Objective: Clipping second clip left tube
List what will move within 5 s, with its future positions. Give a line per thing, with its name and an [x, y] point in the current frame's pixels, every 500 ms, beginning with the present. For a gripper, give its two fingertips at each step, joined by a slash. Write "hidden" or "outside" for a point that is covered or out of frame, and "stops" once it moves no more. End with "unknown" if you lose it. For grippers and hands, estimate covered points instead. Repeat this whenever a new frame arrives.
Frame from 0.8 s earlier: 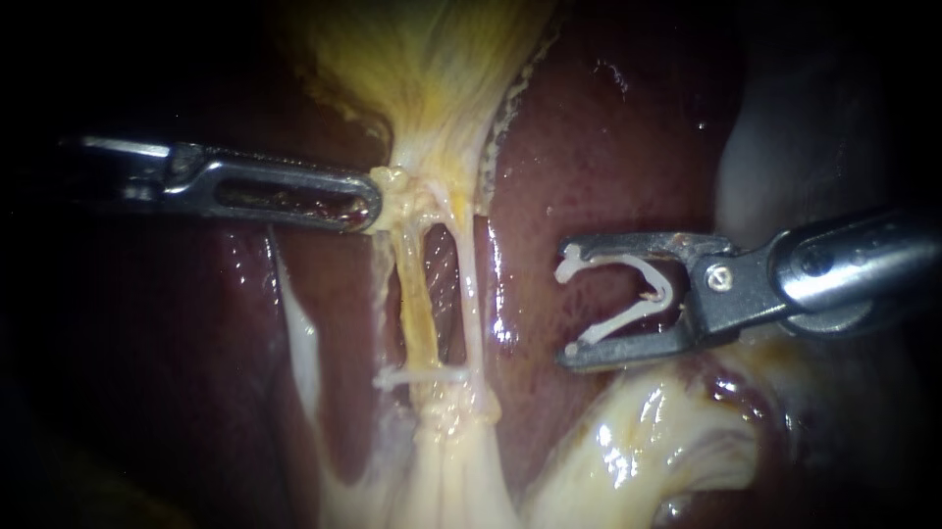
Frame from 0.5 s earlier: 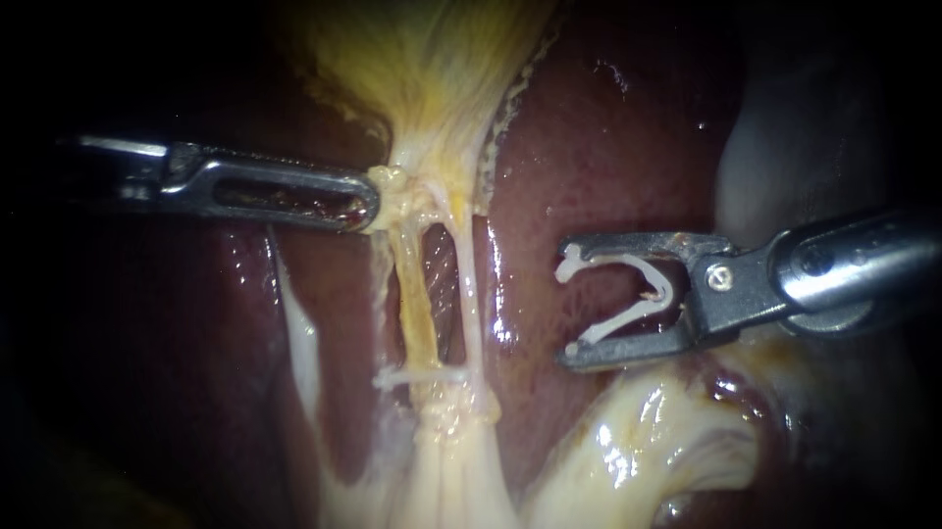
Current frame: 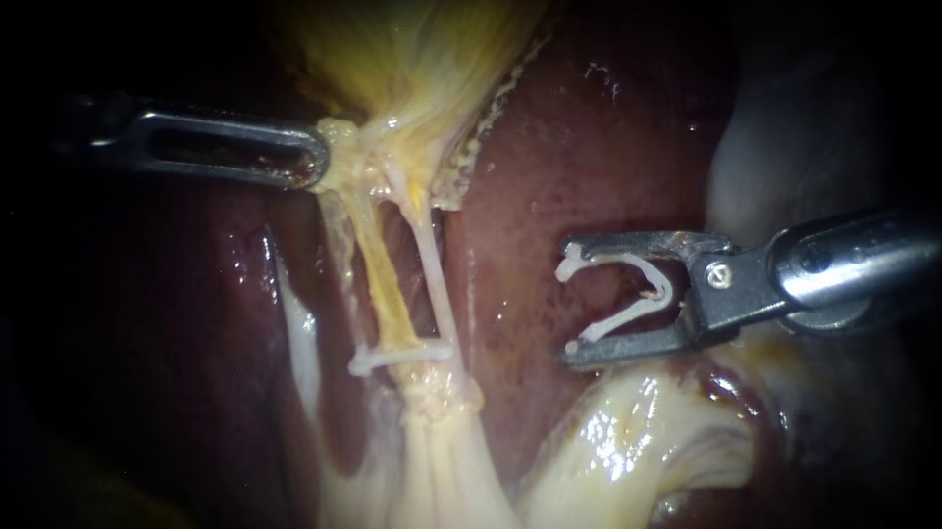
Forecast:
white surgical clip: [618, 297] [601, 298] [560, 311] [513, 327] [481, 334] [471, 334] [467, 332] [464, 325] [430, 335] [394, 362] [378, 358]
white surgical clip: [400, 356] [398, 356] [398, 356] [399, 357] [399, 357] [402, 359] [405, 357] [405, 354] [405, 360] [394, 386] [391, 389]
right gripper: [561, 245]/[562, 359] [544, 251]/[541, 357] [505, 270]/[499, 371] [458, 290]/[448, 388] [430, 297]/[417, 392] [422, 298]/[406, 391] [421, 297]/[408, 386] [419, 291]/[411, 375] [386, 301]/[374, 382] [350, 332]/[344, 415] [328, 333]/[324, 408]

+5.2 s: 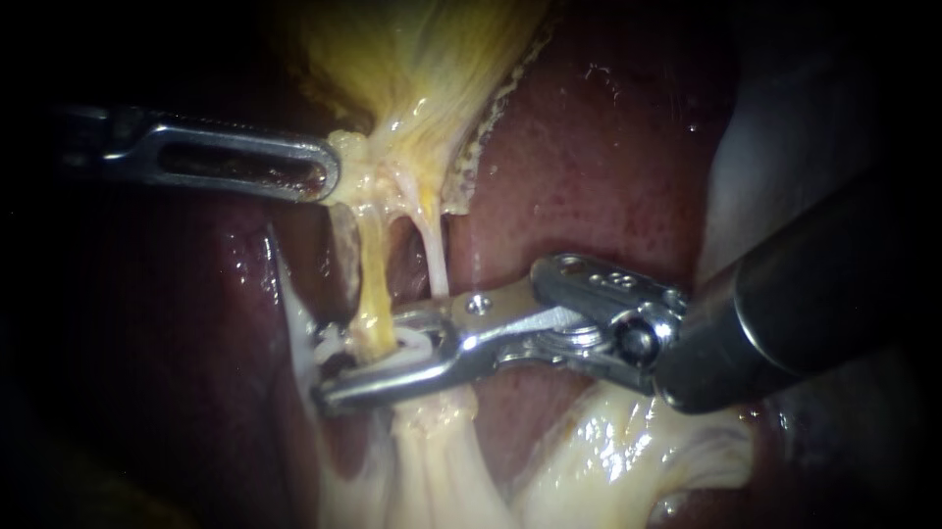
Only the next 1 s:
right gripper: [321, 331]/[316, 401] [316, 342]/[319, 391] [309, 361]/[312, 381]

